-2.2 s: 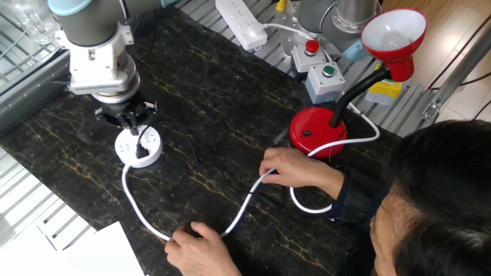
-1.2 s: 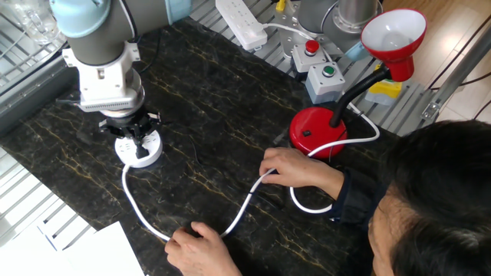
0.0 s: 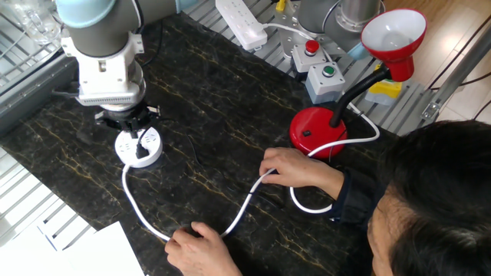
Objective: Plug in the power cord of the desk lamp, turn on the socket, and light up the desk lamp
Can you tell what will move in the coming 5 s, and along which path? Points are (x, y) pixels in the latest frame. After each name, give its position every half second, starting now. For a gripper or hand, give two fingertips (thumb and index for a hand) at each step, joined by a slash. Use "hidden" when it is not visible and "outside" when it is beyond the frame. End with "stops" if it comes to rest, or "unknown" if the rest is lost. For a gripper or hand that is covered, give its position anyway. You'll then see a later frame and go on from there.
black robot gripper: (132, 138)/(137, 137) (125, 139)/(130, 138) (119, 134)/(123, 133) (120, 134)/(123, 132) (119, 135)/(123, 133) (118, 135)/(123, 134) (127, 139)/(131, 138) (131, 141)/(135, 140) (133, 144)/(138, 143) stops

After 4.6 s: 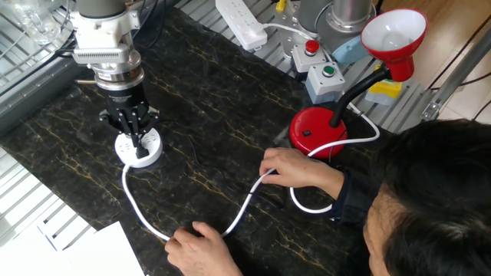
round white power socket: (139, 146) (139, 146) (139, 146) (137, 143) (137, 140) (137, 140) (137, 140) (136, 139) stops
black robot gripper: (134, 146)/(139, 146) (134, 146)/(139, 146) (135, 147)/(140, 146) (133, 142)/(137, 141) (131, 139)/(136, 138) (133, 138)/(137, 137) (133, 140)/(137, 140) (131, 138)/(136, 137) stops

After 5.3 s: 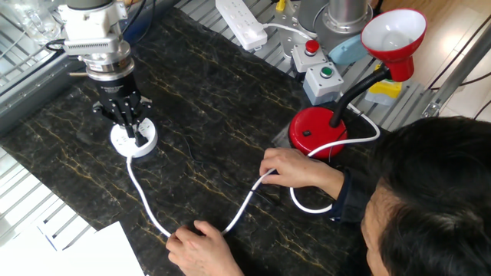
round white power socket: (134, 136) (133, 135) (132, 134) (132, 132) (135, 137) (140, 146) (143, 151) stops
red desk lamp: (358, 87) (358, 87) (358, 87) (358, 87) (358, 86) (358, 86) (347, 85) (304, 82) (291, 76) (270, 63) (272, 67)
white power cable: (256, 184) (257, 184) (257, 183) (258, 183) (262, 186) (269, 192) (275, 195) (278, 196) (276, 193) (274, 189) (274, 189)
black robot gripper: (129, 137)/(134, 136) (128, 135)/(133, 134) (124, 128)/(129, 127) (115, 113)/(120, 112) (132, 110)/(137, 108) (167, 113)/(171, 112) (185, 116)/(190, 114) (182, 116)/(186, 114) (200, 116)/(205, 115) (216, 114)/(221, 112) (217, 111)/(222, 109)
hand on the left: (195, 222)/(178, 229) (195, 222)/(178, 229) (196, 222)/(180, 229) (196, 222)/(182, 229) (206, 223)/(191, 231) (222, 225)/(205, 235) (231, 225)/(213, 238) (231, 225)/(213, 237) stops
hand on the right: (262, 180)/(260, 172) (262, 181)/(260, 173) (263, 181)/(260, 173) (263, 182)/(261, 174) (281, 163)/(281, 154) (312, 132)/(314, 119) (321, 112)/(325, 98) (282, 107)/(287, 96) (268, 113)/(272, 101) (252, 102)/(256, 90) (257, 107)/(261, 94)

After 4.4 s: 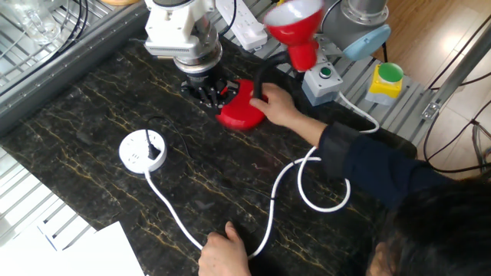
red desk lamp: (270, 62) (272, 66) (273, 71) (265, 66) (273, 76) (268, 72) (264, 68) stops
black robot gripper: (216, 114)/(221, 113) (217, 111)/(222, 110) (218, 108)/(222, 107) (226, 114)/(230, 113) (232, 122)/(236, 120) (232, 125)/(237, 124) (232, 128)/(237, 127) (225, 126)/(230, 125) (207, 116)/(211, 116) (189, 107)/(193, 106) (171, 91)/(176, 90)
hand on the right: (251, 101)/(255, 89) (256, 106)/(260, 94) (261, 111)/(264, 98) (257, 106)/(257, 93) (266, 117)/(256, 103) (263, 113)/(254, 100) (259, 110)/(252, 96) (257, 108)/(251, 94) stops

